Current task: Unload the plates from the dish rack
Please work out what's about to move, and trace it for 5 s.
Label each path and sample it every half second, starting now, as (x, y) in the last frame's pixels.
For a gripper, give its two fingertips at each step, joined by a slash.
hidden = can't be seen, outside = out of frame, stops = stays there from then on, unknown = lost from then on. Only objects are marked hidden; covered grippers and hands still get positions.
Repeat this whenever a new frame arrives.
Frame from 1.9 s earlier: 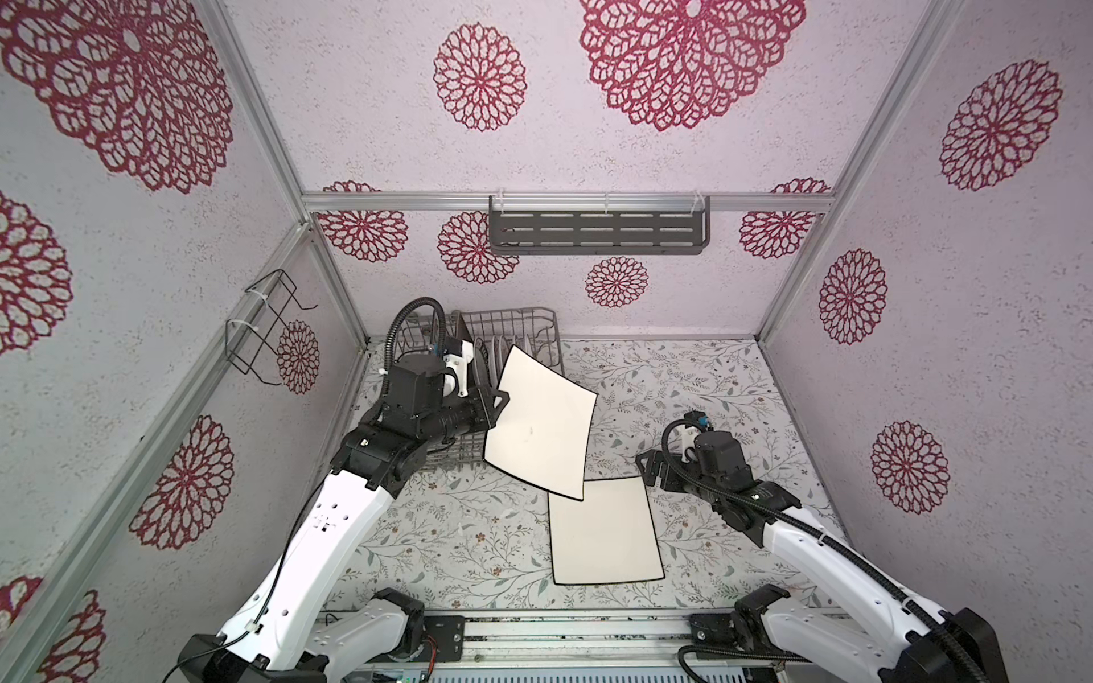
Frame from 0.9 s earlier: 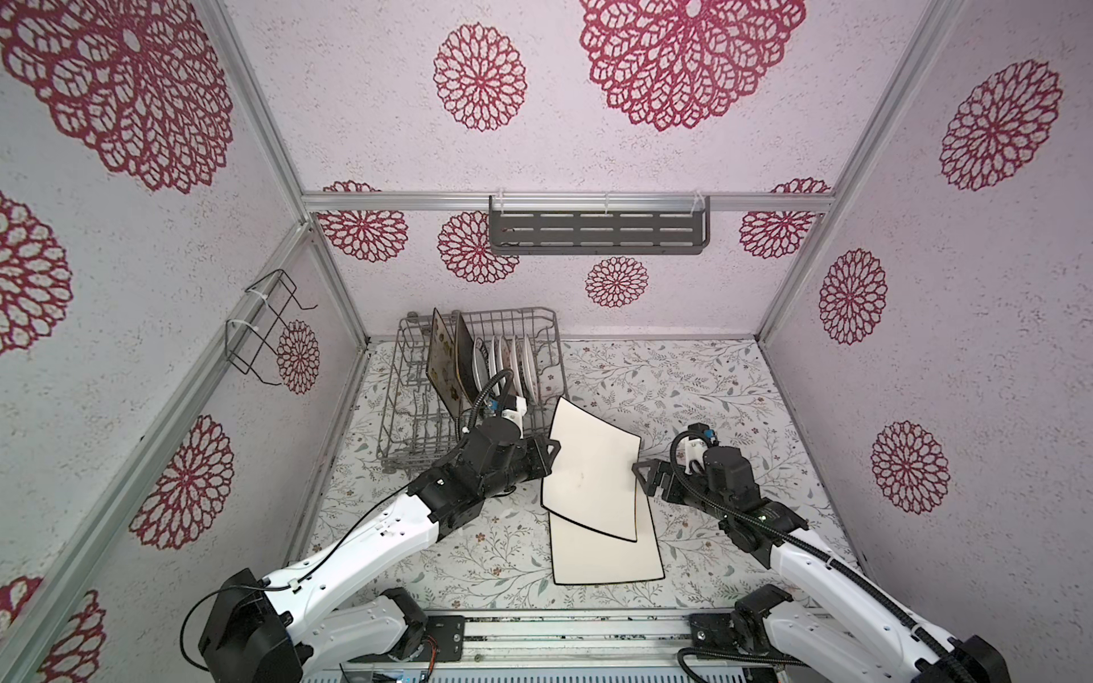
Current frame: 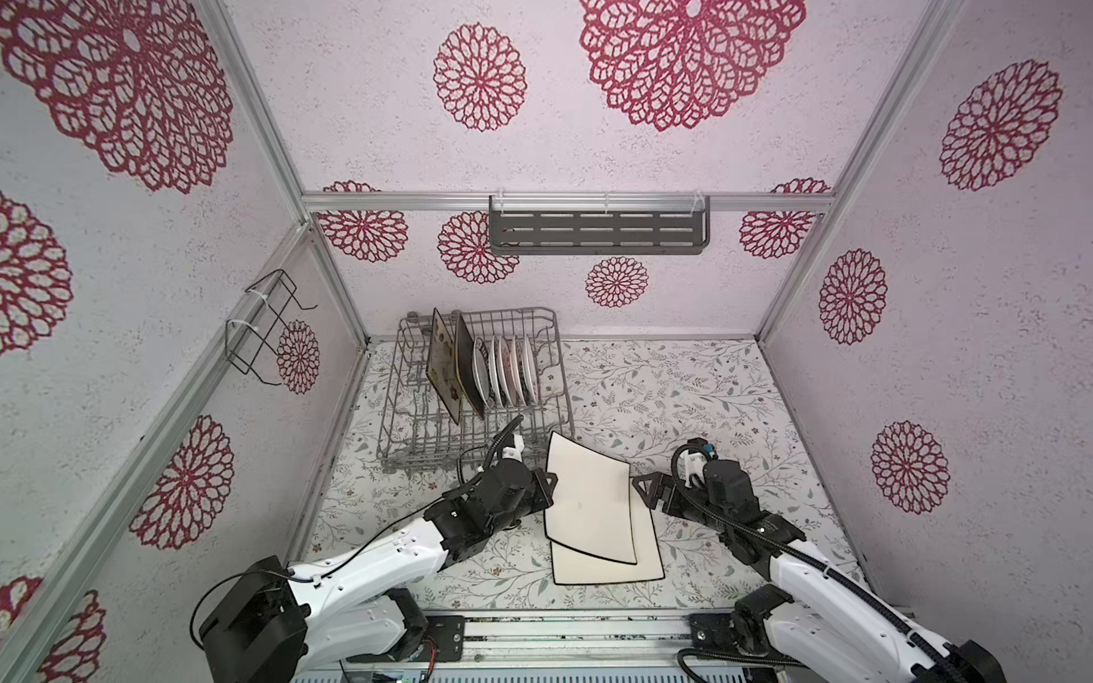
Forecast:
white square plate: (589, 499) (593, 504) (597, 510) (602, 515) (605, 520) stops
robot's left gripper: (554, 479)/(556, 478) (553, 484)/(555, 483) (560, 495)/(562, 494) (559, 505)/(561, 504) (561, 514)/(564, 512) (547, 528)/(553, 524) (548, 523)/(557, 518) (539, 502)/(559, 498) (531, 504)/(555, 504) (538, 503)/(562, 504) (547, 496)/(570, 497)

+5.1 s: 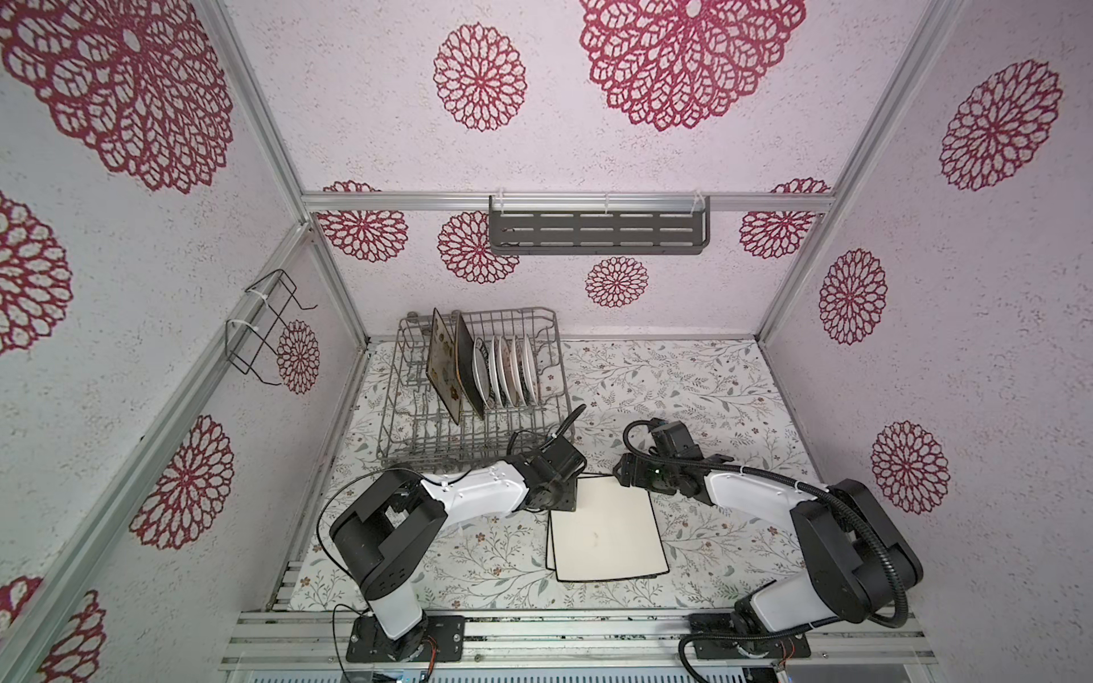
robot's left gripper: (548, 495)/(571, 497) (546, 493)/(569, 494) (541, 501)/(564, 502) (546, 523)/(570, 524) (548, 531)/(573, 531) (548, 535)/(576, 534) (549, 538)/(577, 536) (549, 538)/(579, 537) (538, 512)/(579, 516) (473, 413)/(522, 418) (403, 339)/(455, 339)
robot's right gripper: (613, 472)/(643, 478) (609, 465)/(638, 471) (613, 469)/(644, 475) (618, 500)/(651, 507) (622, 516)/(657, 524) (624, 529)/(656, 537) (622, 537)/(654, 543) (621, 538)/(655, 544) (620, 514)/(665, 522) (614, 477)/(660, 475) (591, 442)/(634, 434)

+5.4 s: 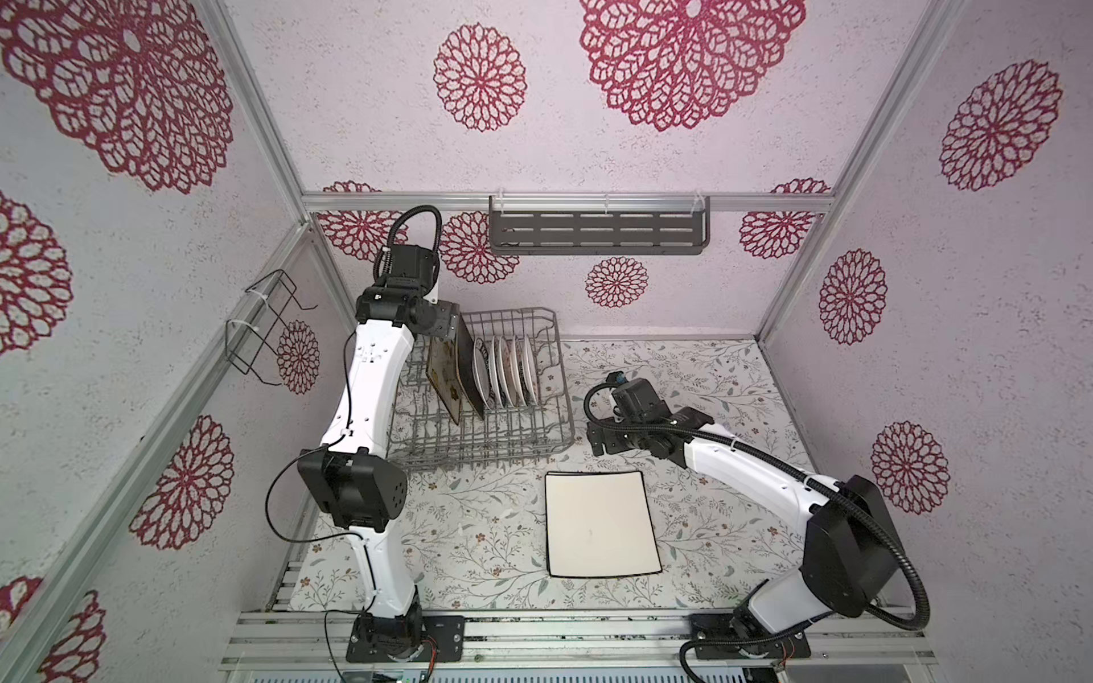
floral square plate: (444, 365) (444, 365) (444, 365) (442, 366) (440, 367) (440, 366) (427, 349) (418, 335) (438, 344) (465, 377) (480, 402)
robot's left gripper: (408, 315)/(447, 321) (413, 326)/(439, 331) (423, 335)/(436, 337) (428, 339)/(434, 340) (430, 337)/(432, 337) (435, 336)/(437, 336) (415, 306)/(418, 306) (398, 295)/(401, 296) (410, 320)/(413, 320) (429, 355)/(431, 354) (441, 383)/(443, 382)
robot's right gripper: (589, 435)/(630, 426) (590, 425)/(626, 418) (591, 425)/(626, 420) (591, 424)/(624, 419) (592, 427)/(626, 421) (593, 429)/(626, 424) (584, 418)/(615, 414) (567, 399)/(594, 400) (567, 402)/(594, 401) (576, 409)/(604, 408) (593, 418)/(624, 418)

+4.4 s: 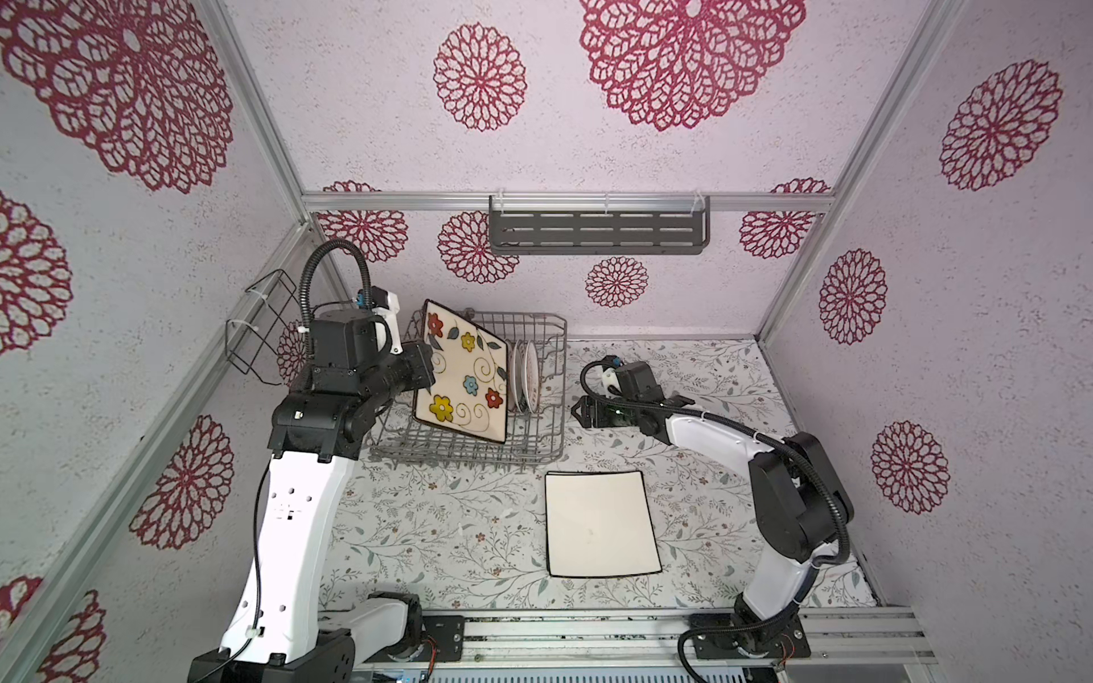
floral square plate: (463, 372) (476, 396) (503, 426) (524, 446) (543, 454) (555, 471) (560, 478) (565, 487) (571, 489) (576, 496) (583, 504)
robot's left gripper: (428, 350)/(430, 349) (436, 376)/(438, 376) (463, 407)/(465, 406) (489, 420)/(491, 419) (508, 432)/(510, 431) (519, 447)/(521, 446) (525, 457)/(527, 456) (529, 466)/(531, 465) (534, 469)/(536, 468) (540, 475)/(542, 474) (547, 481)/(549, 480)
robot's right gripper: (573, 410)/(601, 410) (590, 415)/(620, 414) (605, 424)/(636, 425) (613, 438)/(645, 441) (620, 449)/(653, 454) (621, 461)/(652, 468) (619, 469)/(651, 477) (619, 474)/(651, 483) (621, 481)/(652, 490) (621, 484)/(654, 494) (622, 489)/(655, 499)

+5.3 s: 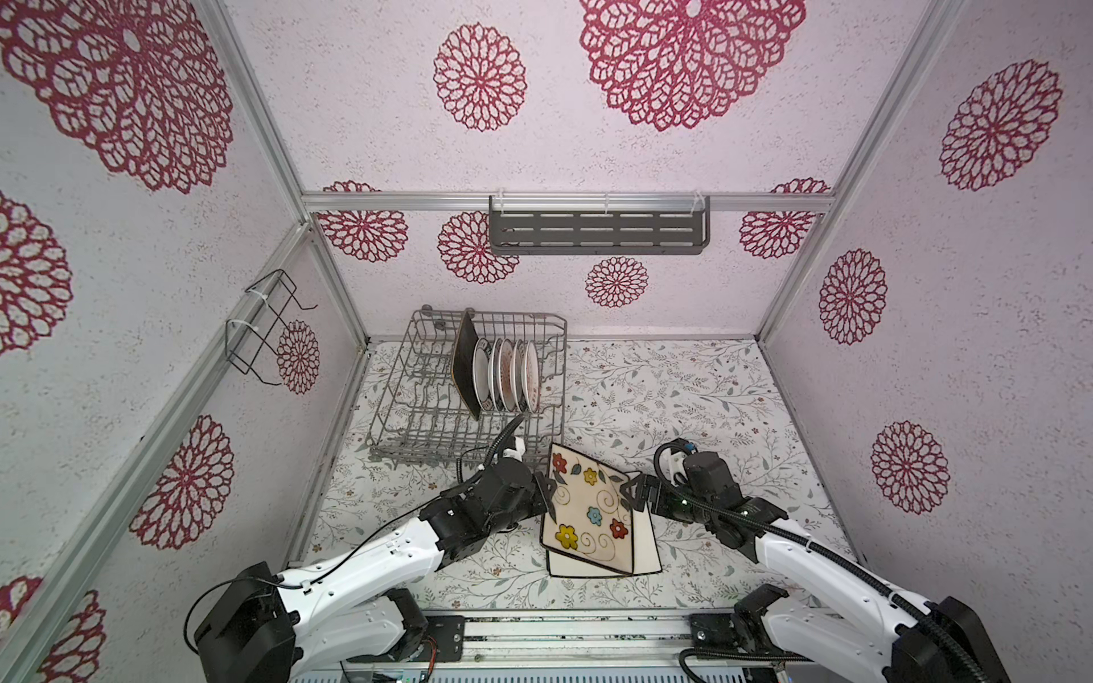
robot's left gripper: (554, 486)/(556, 485) (552, 489)/(554, 488) (552, 494)/(553, 493) (553, 499)/(554, 498) (553, 503)/(554, 502) (556, 505)/(557, 504) (552, 511)/(555, 509) (540, 526)/(547, 522) (544, 527)/(556, 521) (543, 521)/(559, 517) (542, 513)/(560, 513)

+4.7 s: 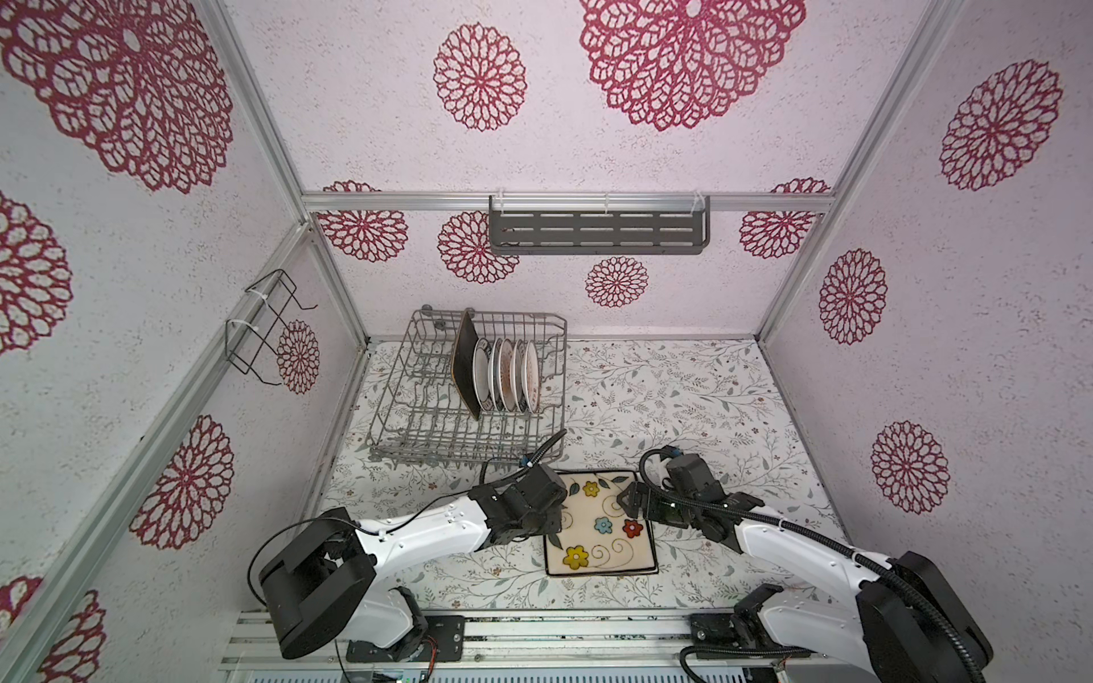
robot's left gripper: (543, 518)/(560, 516) (542, 511)/(560, 512) (542, 512)/(560, 514) (544, 507)/(562, 511) (543, 503)/(562, 508) (534, 431)/(569, 440) (402, 318)/(443, 318) (408, 315)/(442, 315) (427, 323)/(456, 322) (435, 327)/(462, 326) (444, 335)/(467, 335)
robot's right gripper: (618, 500)/(653, 508) (615, 490)/(648, 496) (613, 485)/(646, 491) (613, 482)/(644, 487) (617, 484)/(646, 488) (625, 488)/(654, 492) (627, 490)/(654, 494) (631, 512)/(656, 518) (632, 520)/(657, 526) stops

